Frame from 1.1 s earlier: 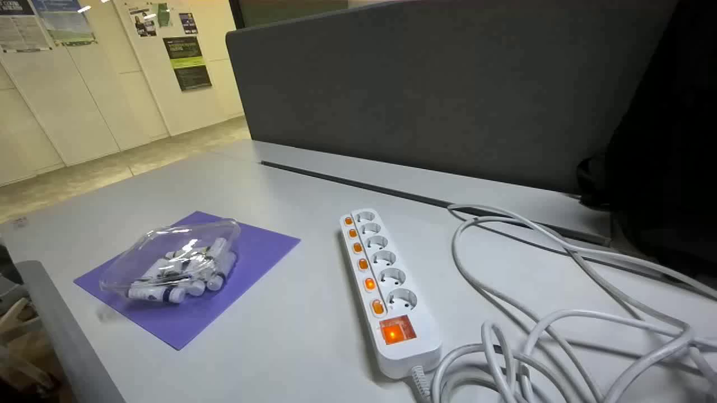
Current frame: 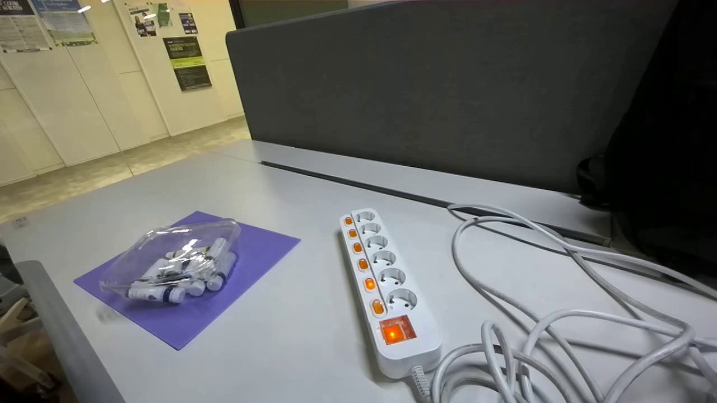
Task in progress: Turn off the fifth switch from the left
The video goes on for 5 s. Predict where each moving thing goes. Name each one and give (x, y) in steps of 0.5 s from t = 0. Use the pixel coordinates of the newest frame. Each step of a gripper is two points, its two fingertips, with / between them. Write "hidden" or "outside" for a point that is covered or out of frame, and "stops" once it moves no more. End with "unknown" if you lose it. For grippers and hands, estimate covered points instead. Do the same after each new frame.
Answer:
black two-finger gripper: outside outside (320, 128)/(404, 134) (365, 210)/(406, 226) (372, 244)/(380, 246) (371, 244)/(377, 245) (370, 263)/(376, 264) (368, 280)/(375, 281) stops

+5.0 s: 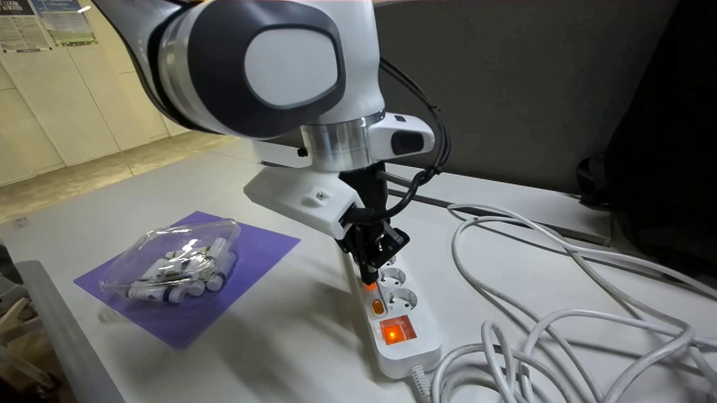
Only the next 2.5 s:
white power strip with orange switches: (387, 291) (391, 292) (396, 294) (402, 294) stops
black two-finger gripper: (366, 281)/(373, 282) (371, 283)/(378, 284) (376, 285)/(383, 286) (383, 287)/(390, 287) (385, 283)/(392, 283) (383, 278)/(390, 278)

